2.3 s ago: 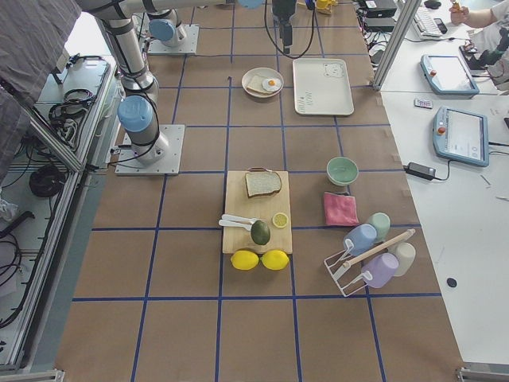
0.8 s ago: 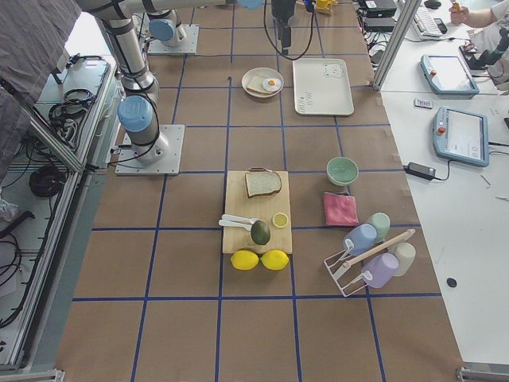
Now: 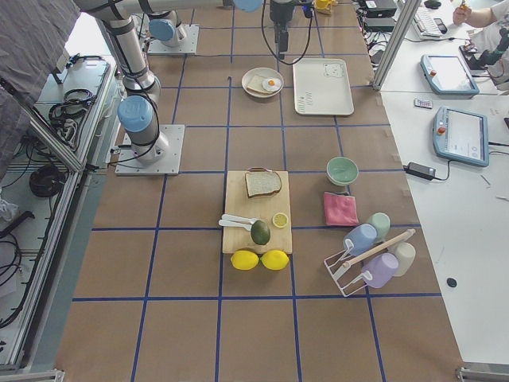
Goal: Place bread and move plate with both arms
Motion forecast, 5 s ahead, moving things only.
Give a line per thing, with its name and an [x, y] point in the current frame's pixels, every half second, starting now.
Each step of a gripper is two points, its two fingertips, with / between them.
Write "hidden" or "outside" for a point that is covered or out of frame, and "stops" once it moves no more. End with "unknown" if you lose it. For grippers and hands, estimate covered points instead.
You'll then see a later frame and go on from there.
bread slice with brown crust: [263, 184] [263, 184] [263, 184] [263, 184] [263, 184] [263, 184] [263, 184] [264, 183] [264, 183] [264, 182] [267, 173]
robot's right gripper: [278, 44]/[281, 59] [280, 48]/[283, 64] [283, 95]/[284, 115] [279, 157]/[282, 179] [272, 175]/[274, 197] [265, 178]/[266, 197] [261, 180]/[262, 197] [258, 189]/[259, 195] [259, 191]/[259, 193] stops

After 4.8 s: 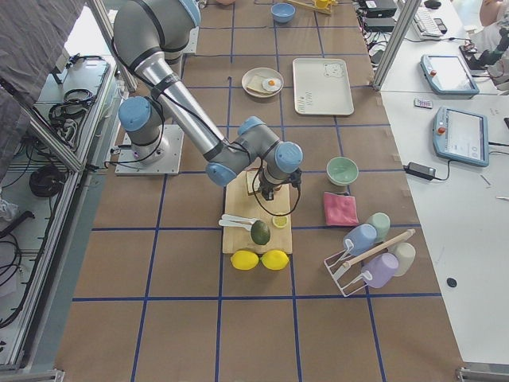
bread slice with brown crust: [264, 181] [271, 163] [278, 144] [280, 123] [276, 99] [271, 75] [267, 71] [265, 75] stops
robot's right gripper: [261, 190]/[261, 191] [262, 186]/[263, 187] [271, 163]/[271, 163] [282, 111]/[282, 111] [276, 62]/[276, 63] [268, 63]/[268, 63] [260, 71]/[260, 72] [258, 74]/[258, 75] [258, 76]/[258, 77] [262, 79]/[261, 84] [281, 71]/[281, 83]

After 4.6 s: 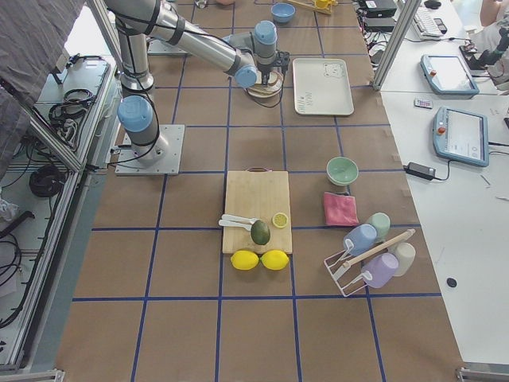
bread slice with brown crust: [263, 78] [263, 78] [263, 78] [263, 78] [263, 78] [263, 78] [265, 78] [266, 78] [268, 79] [275, 74] [286, 68]
round cream plate with bread and fried egg: [262, 83] [262, 83] [262, 83] [262, 83] [262, 83] [262, 83] [264, 83] [267, 83] [269, 83] [277, 77] [289, 71]
robot's left gripper: outside outside outside [276, 16]/[280, 24] [276, 49]/[280, 58] [271, 64]/[273, 72] [271, 63]/[272, 71] [270, 66]/[271, 70] [270, 70]/[270, 70] [272, 67]/[272, 67] [287, 55]/[287, 55]
robot's right gripper: [267, 79]/[266, 86] [287, 68]/[288, 79] [293, 57]/[296, 69] [285, 46]/[291, 61] [279, 44]/[284, 59] stops

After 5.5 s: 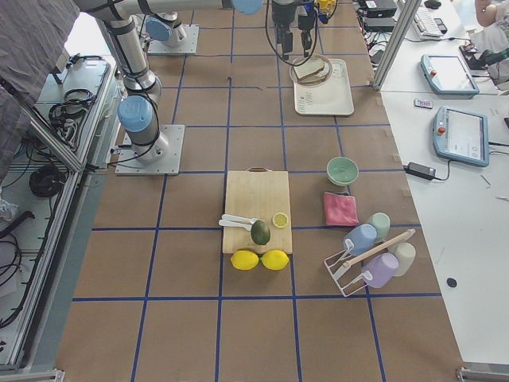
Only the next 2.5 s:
bread slice with brown crust: [309, 68] [314, 74] [317, 77] stops
round cream plate with bread and fried egg: [311, 71] [316, 77] [320, 81] stops
robot's left gripper: [307, 57]/[307, 57] [315, 66]/[315, 66] [314, 62]/[316, 65] [303, 29]/[308, 36] outside/[281, 3] outside

